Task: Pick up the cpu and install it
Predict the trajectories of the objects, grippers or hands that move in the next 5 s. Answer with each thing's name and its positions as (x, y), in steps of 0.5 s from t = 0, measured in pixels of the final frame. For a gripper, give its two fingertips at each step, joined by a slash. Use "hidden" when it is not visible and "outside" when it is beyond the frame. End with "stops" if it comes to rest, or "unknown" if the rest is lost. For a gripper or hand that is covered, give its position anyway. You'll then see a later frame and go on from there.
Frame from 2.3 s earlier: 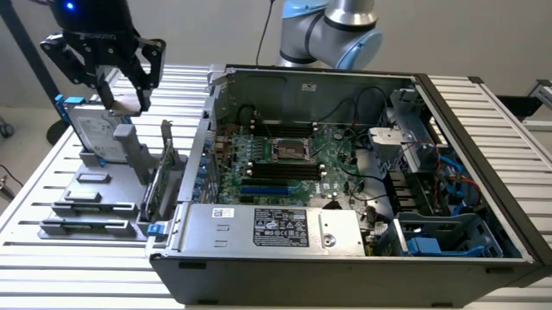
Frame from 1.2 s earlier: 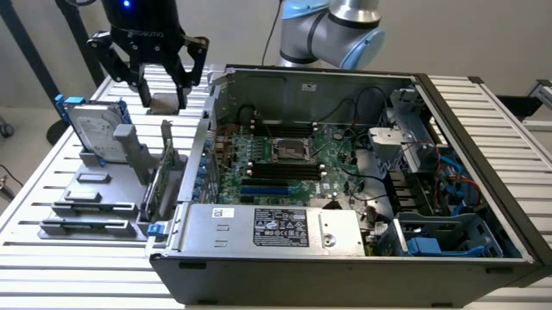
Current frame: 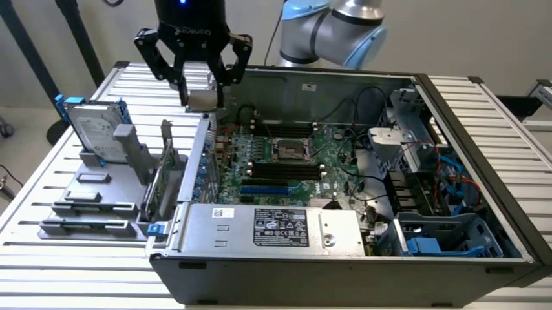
silver square CPU: (202, 102) (218, 101) (234, 100) (249, 99) (260, 99) (271, 99) (282, 99) (289, 100) (292, 101) (295, 103) (297, 104)
gripper: (220, 104)/(189, 102) (235, 103)/(205, 102) (250, 102)/(221, 101) (265, 102)/(236, 100) (277, 102)/(249, 100) (287, 102)/(260, 100) (296, 102)/(271, 100) (303, 103)/(278, 102) (307, 104)/(283, 103) (310, 106)/(286, 105) (310, 108)/(287, 107)

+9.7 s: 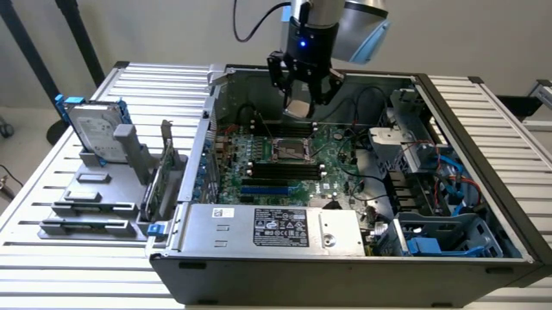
silver square CPU: (298, 109) (297, 111) (297, 112) (297, 114) (297, 116) (297, 117) (297, 119) (297, 122) (297, 124) stops
gripper: (308, 116)/(288, 108) (308, 118)/(288, 109) (308, 120)/(289, 110) (307, 122)/(290, 111) (306, 124)/(291, 112) (306, 126)/(291, 114) (305, 128)/(292, 115) (304, 131)/(293, 117) (303, 133)/(294, 119) (302, 136)/(295, 122) (301, 139)/(296, 124)

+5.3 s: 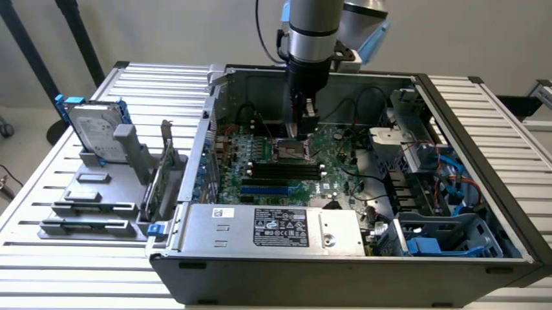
silver square CPU: (298, 129) (298, 130) (296, 131) (294, 132) (291, 133) (291, 136) (291, 138) (291, 139) stops
gripper: (301, 140)/(296, 125) (300, 141)/(297, 127) (298, 142)/(297, 127) (295, 143)/(294, 129) (290, 145)/(290, 130) (289, 146)/(289, 131) (289, 148)/(289, 133) (289, 150)/(289, 135) stops

